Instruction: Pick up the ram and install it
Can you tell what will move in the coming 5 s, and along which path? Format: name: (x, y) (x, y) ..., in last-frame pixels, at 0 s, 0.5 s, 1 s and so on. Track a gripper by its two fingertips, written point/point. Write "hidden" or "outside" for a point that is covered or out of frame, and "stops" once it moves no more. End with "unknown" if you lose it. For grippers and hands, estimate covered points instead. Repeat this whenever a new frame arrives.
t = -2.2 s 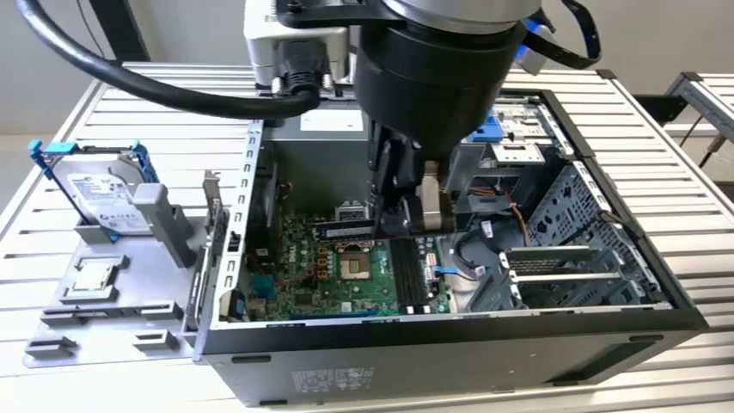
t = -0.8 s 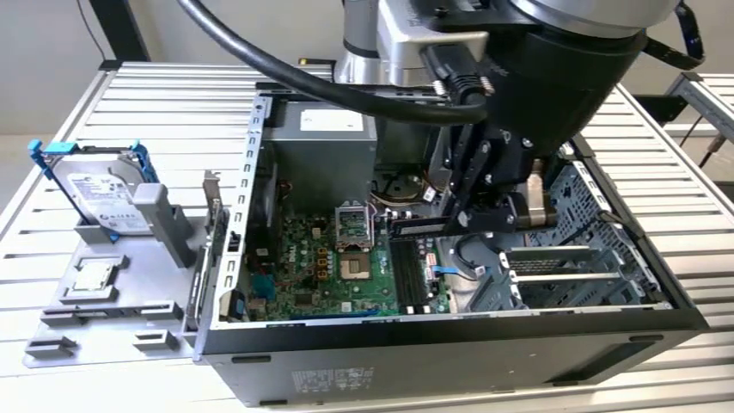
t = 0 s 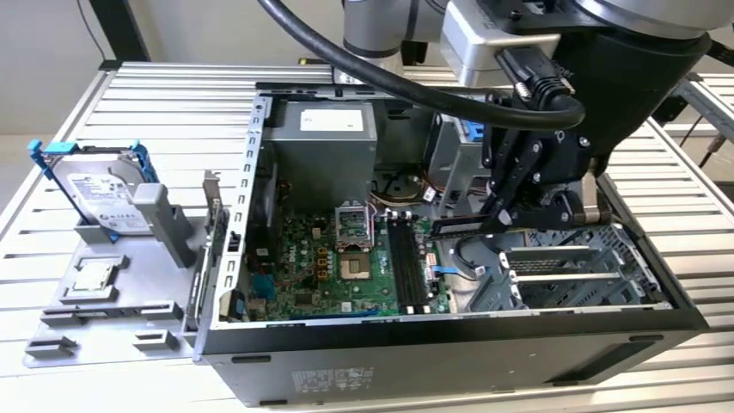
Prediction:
RAM stick: (510, 223) (503, 209) (496, 196) (490, 183) (484, 171) (481, 166) (480, 165) (479, 164) (476, 161) stops
gripper: (490, 224)/(490, 224) (492, 223)/(492, 223) (485, 207)/(485, 207) (478, 188)/(478, 188) (471, 171)/(471, 171) (468, 165)/(468, 165) (467, 167)/(467, 167) (465, 166)/(465, 166) (463, 161)/(463, 161) stops

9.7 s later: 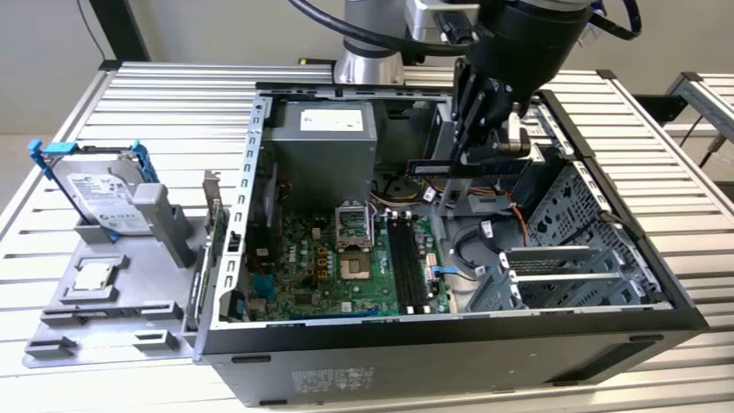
RAM stick: (468, 168) (465, 173) (463, 179) (461, 184) (460, 189) (458, 194) (456, 200) (457, 200) (457, 200) (459, 198) (462, 194)
gripper: (457, 169)/(457, 169) (455, 174)/(455, 174) (453, 180)/(453, 180) (451, 185)/(451, 185) (450, 190)/(450, 190) (449, 195)/(449, 195) (447, 200)/(447, 200) (447, 201)/(447, 201) (448, 200)/(448, 200) (450, 199)/(450, 199) (452, 190)/(452, 190)

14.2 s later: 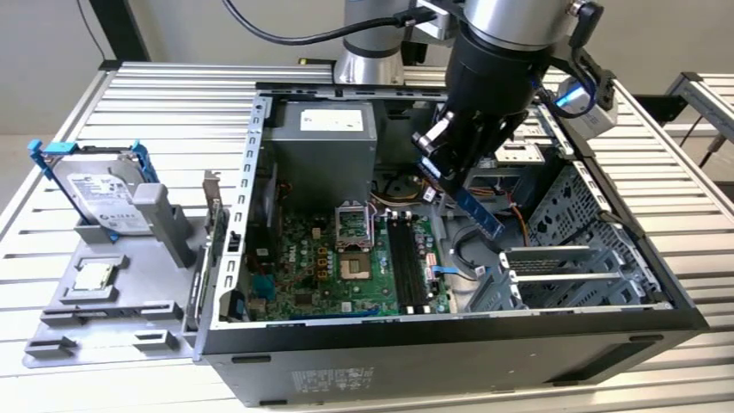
RAM stick: (461, 197) (460, 199) (459, 201) (458, 203) (457, 205) (455, 206) (454, 207) (451, 208) (448, 209) (444, 212) (439, 215)
gripper: (450, 185)/(450, 185) (450, 186)/(450, 186) (450, 187)/(450, 187) (450, 187)/(450, 187) (450, 189)/(450, 189) (449, 190)/(449, 190) (449, 191)/(449, 191) (448, 191)/(448, 191) (444, 192)/(444, 192) (440, 196)/(440, 196) (438, 200)/(438, 200)

